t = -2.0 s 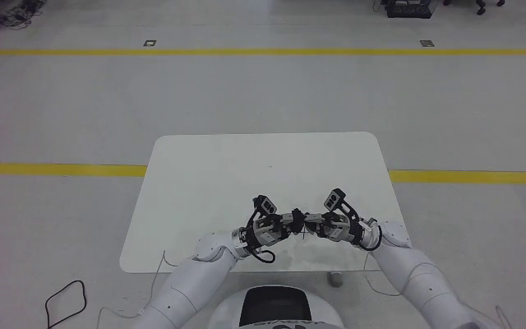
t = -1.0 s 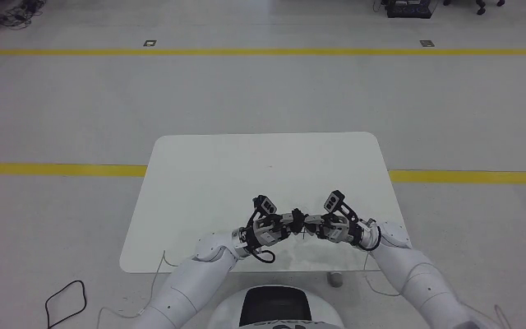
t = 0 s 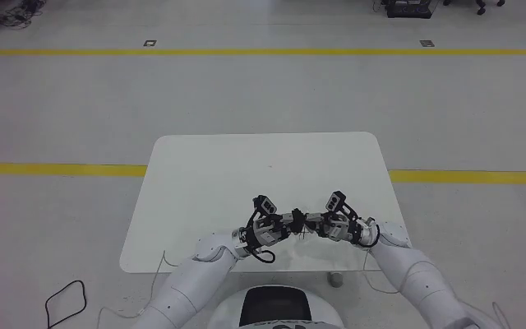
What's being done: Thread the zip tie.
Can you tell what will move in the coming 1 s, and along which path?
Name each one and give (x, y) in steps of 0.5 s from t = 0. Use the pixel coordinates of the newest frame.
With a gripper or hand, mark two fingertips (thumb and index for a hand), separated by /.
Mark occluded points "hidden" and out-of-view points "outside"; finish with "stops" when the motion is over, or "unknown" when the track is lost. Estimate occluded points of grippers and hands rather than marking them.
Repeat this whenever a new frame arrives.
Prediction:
hand on the right: (306, 215)/(306, 220) (318, 208)/(311, 221) (331, 201)/(317, 222)
robot's left gripper: (303, 216)/(303, 215) (298, 206)/(297, 206) (294, 214)/(294, 214)
robot's right gripper: (303, 217)/(303, 218) (318, 199)/(302, 227) (336, 197)/(314, 225)

